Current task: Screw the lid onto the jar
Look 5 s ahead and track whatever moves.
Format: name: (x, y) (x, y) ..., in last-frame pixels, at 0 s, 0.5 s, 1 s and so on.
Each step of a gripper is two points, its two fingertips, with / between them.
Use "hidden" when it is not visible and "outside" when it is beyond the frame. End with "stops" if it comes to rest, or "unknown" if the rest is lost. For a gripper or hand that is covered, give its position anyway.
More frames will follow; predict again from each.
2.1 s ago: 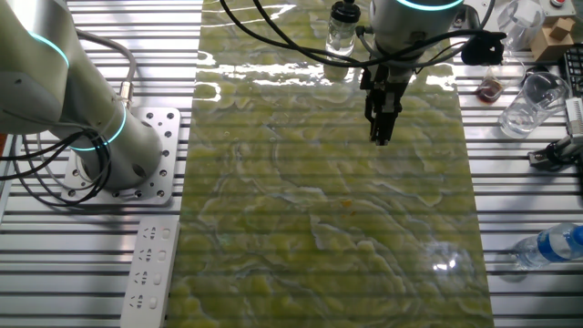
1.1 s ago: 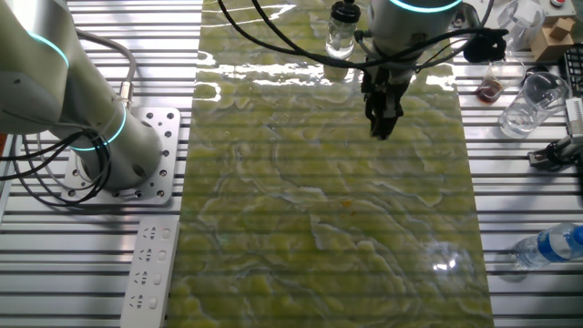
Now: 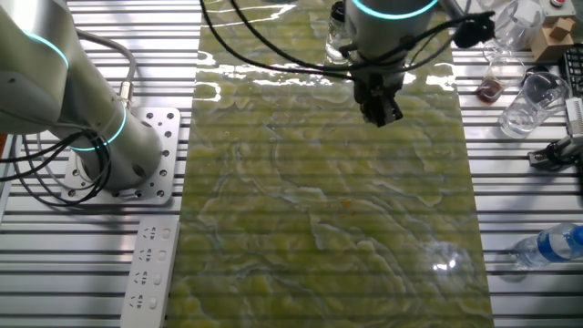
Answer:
black robot gripper: (377, 127)/(394, 118) (383, 114)/(401, 107) (389, 103)/(410, 92) (389, 84)/(412, 71) (387, 74)/(410, 60) (386, 65)/(408, 50) (385, 57)/(408, 41) (386, 57)/(409, 39) (387, 55)/(411, 37) (386, 49)/(411, 32) (387, 29)/(410, 10)

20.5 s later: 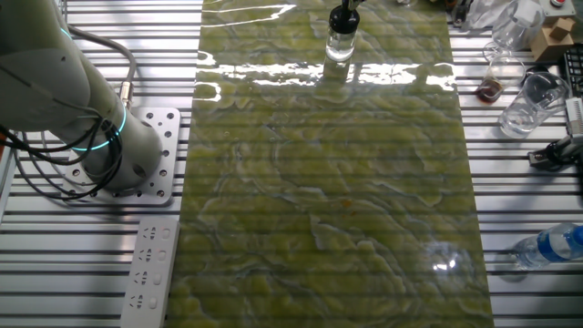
black robot gripper: (353, 9)/(341, 0) (356, 7)/(339, 0) (360, 4)/(337, 0) (358, 1)/(336, 3) (358, 0)/(336, 4) (360, 0)/(335, 3) (361, 0)/(332, 3) (360, 2)/(331, 6) (358, 5)/(334, 9) (357, 8)/(339, 10) (356, 8)/(338, 13)

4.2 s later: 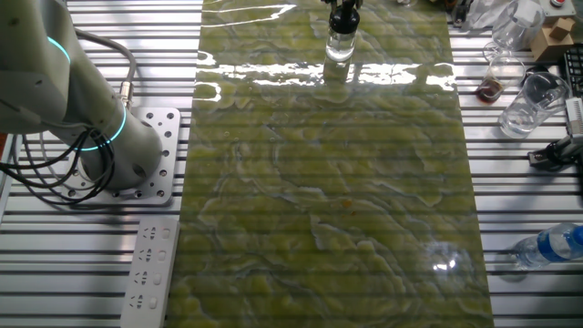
black robot gripper: (357, 7)/(339, 9) (357, 8)/(338, 11) (357, 8)/(339, 12) (358, 8)/(340, 11) (358, 7)/(340, 10) (357, 10)/(340, 8) (356, 14)/(342, 5) (355, 15)/(344, 4) (354, 16)/(346, 4) stops

